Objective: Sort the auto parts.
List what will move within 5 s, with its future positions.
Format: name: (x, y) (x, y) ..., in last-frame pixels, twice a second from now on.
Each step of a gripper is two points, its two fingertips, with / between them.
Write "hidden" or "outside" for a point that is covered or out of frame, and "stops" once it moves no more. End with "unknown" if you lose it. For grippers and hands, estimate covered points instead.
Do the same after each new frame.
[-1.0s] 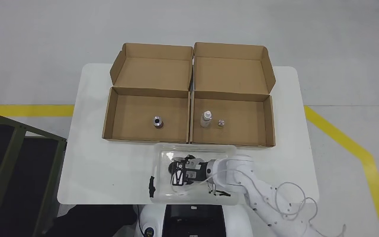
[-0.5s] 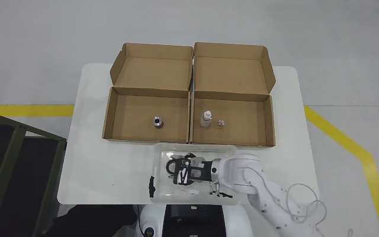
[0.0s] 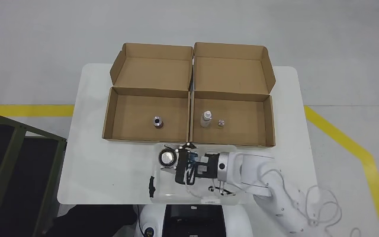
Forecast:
dark metal cylindrical sleeve: (168, 158) (178, 139) (188, 121) (194, 112) (193, 115) (193, 118) (182, 127) (170, 136) (166, 133) (165, 126) (168, 123)
robot's right gripper: (162, 169)/(166, 146) (158, 153)/(164, 127) (170, 134)/(181, 105) (192, 118)/(207, 88) (199, 121)/(214, 90) (190, 132)/(202, 101) (173, 139)/(181, 112) (163, 149)/(169, 125) (160, 143)/(167, 123) (159, 135)/(166, 117) (160, 129)/(167, 113)

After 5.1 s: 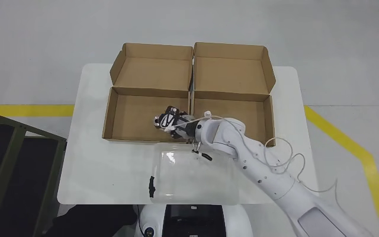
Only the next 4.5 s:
robot's right gripper: (161, 129)/(168, 113) (163, 127)/(170, 112) (163, 127)/(170, 113) (161, 131)/(175, 104) (160, 137)/(176, 99) (186, 141)/(208, 101) (223, 142)/(251, 108) (255, 151)/(289, 123) (279, 157)/(320, 132) (281, 158)/(324, 134)

